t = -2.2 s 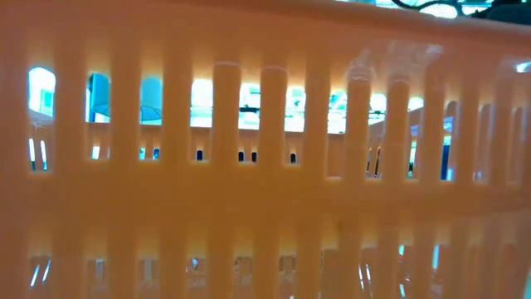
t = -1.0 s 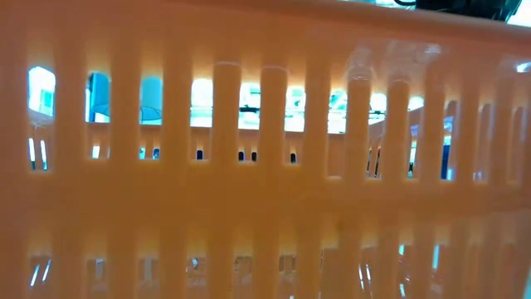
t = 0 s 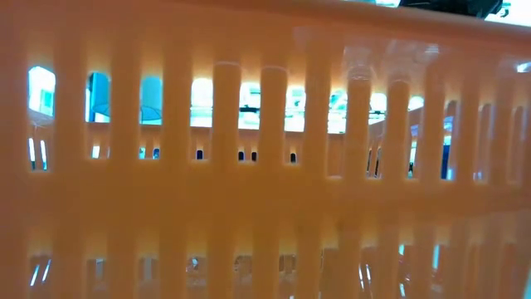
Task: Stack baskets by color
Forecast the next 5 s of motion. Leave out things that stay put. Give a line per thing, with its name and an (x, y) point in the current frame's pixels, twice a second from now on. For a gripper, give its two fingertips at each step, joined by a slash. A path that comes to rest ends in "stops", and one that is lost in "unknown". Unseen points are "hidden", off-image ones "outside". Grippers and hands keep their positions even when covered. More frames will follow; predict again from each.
orange plastic basket: (257, 187) (257, 187) (247, 182) (240, 141) (266, 61) (290, 22) (277, 23) (257, 50) (230, 69) (225, 77) (231, 77)
left gripper: outside (108, 140)/(137, 91) (121, 153)/(138, 130) (142, 133)/(150, 127) (191, 77)/(195, 72) (232, 48)/(236, 44) (232, 32)/(237, 28) (222, 55)/(227, 51) (203, 67)/(208, 64) (197, 70)/(202, 68) (202, 69)/(206, 67)
right gripper: (407, 100)/(436, 98) (408, 103)/(426, 102) (408, 104)/(422, 104) (407, 94)/(420, 94) (402, 75)/(410, 83) (369, 43)/(379, 56) (353, 35)/(358, 47) (352, 37)/(355, 51) (326, 23)/(329, 40) (286, 28)/(289, 42) (267, 50)/(271, 59)

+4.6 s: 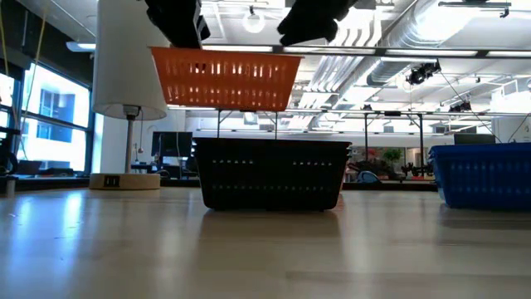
orange plastic basket: (226, 78) (232, 76) (241, 76) (253, 85) (266, 98) (278, 106) (292, 110) (302, 119) (304, 132) (305, 145) (309, 158)
left gripper: (197, 71)/(202, 68) (203, 69)/(207, 66) (214, 67)/(219, 65) (215, 64)/(220, 61) (209, 60)/(214, 57) (197, 51)/(202, 48) (188, 56)/(193, 53) (184, 75)/(189, 66) stops
right gripper: (277, 30)/(280, 43) (264, 55)/(269, 63) (270, 58)/(277, 67) (281, 67)/(288, 74) (295, 80)/(301, 84) (304, 91)/(309, 93) (314, 96)/(318, 99) (324, 103)/(328, 105) (325, 117)/(330, 118) (327, 131)/(332, 132) (329, 142)/(334, 144)

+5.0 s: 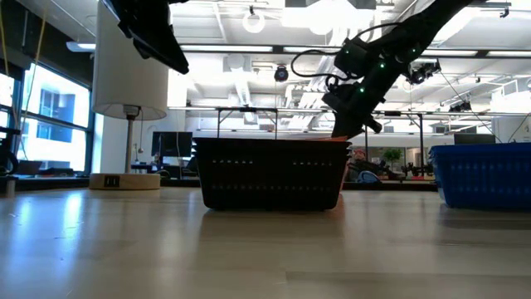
orange plastic basket: (309, 158) (309, 159) (309, 164) (309, 164) (309, 164) (308, 164) (307, 165) (312, 171) (315, 174) stops
left gripper: (184, 75)/(189, 67) (184, 75)/(189, 67) (182, 79)/(187, 73) (182, 98)/(187, 92) stops
right gripper: (329, 142)/(334, 144) (330, 143)/(335, 145) (326, 141)/(336, 146) (322, 125)/(331, 131) (307, 122)/(316, 131) (313, 137)/(321, 144) (323, 156)/(331, 160) (329, 164)/(338, 167) (337, 154)/(343, 157) (382, 144)/(388, 147) (436, 135)/(444, 138)

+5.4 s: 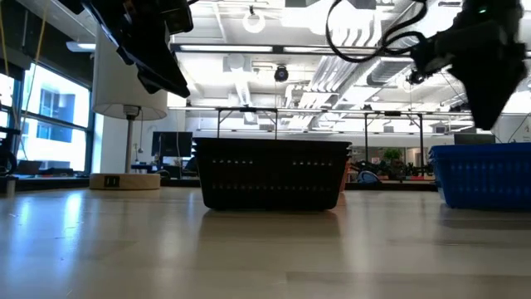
stack of blue baskets: (498, 176) (498, 176) (498, 176) (498, 176) (491, 176) (473, 176) (451, 176) (426, 176) (415, 176) (410, 176) (408, 176)
right gripper: (480, 128)/(488, 130) (507, 126)/(520, 128) (511, 162)/(528, 163) (490, 178)/(509, 179) (468, 184)/(486, 186) (437, 182)/(453, 184) (412, 181)/(428, 182) (397, 180)/(412, 181) (393, 178)/(412, 179) (389, 178)/(407, 179) (390, 177)/(406, 178)

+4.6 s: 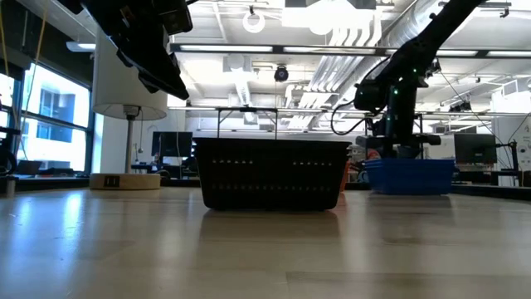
stack of black baskets: (271, 174) (271, 174) (271, 174) (271, 174) (274, 174) (287, 174) (300, 174) (307, 174) (315, 174) (324, 174) (346, 174)
left gripper: (183, 100)/(188, 94) (182, 99)/(187, 92) (174, 83)/(181, 77) (157, 101)/(165, 94) (156, 141)/(163, 135) (187, 159)/(195, 152) (218, 178)/(227, 169) (224, 179)/(233, 170) (229, 181)/(238, 172) (243, 188)/(253, 180) (261, 175)/(272, 163)
right gripper: (388, 178)/(406, 179) (390, 177)/(407, 178) (390, 164)/(404, 165) (389, 132)/(400, 133) (384, 109)/(395, 114) (382, 104)/(393, 109) (381, 99)/(392, 105) (381, 98)/(392, 104) (381, 97)/(392, 103) (379, 97)/(390, 102) (366, 99)/(377, 106)

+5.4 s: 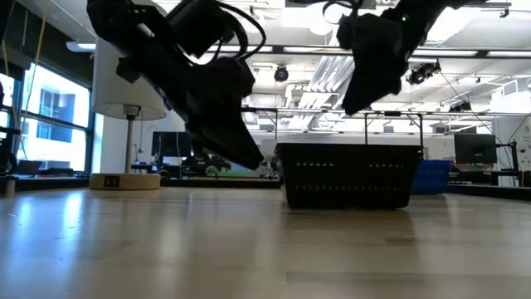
stack of black baskets: (348, 174) (348, 174) (348, 174) (343, 175) (336, 176) (334, 176) stops
left gripper: (254, 170)/(264, 159) (237, 152)/(246, 143) (220, 134)/(227, 126) (213, 127)/(220, 119) (213, 127)/(220, 119) (213, 127)/(220, 119) (213, 127)/(220, 119) (195, 125)/(209, 114) (172, 123)/(195, 107) (150, 122)/(179, 100) (127, 123)/(154, 90)
right gripper: (343, 108)/(349, 115) (342, 134)/(351, 139) (342, 160)/(353, 163) (340, 173)/(351, 175) (337, 176)/(347, 178) (325, 175)/(333, 177) (313, 169)/(320, 172) (320, 150)/(327, 153) (333, 127)/(339, 131) (350, 105)/(355, 110) (387, 85)/(390, 94)

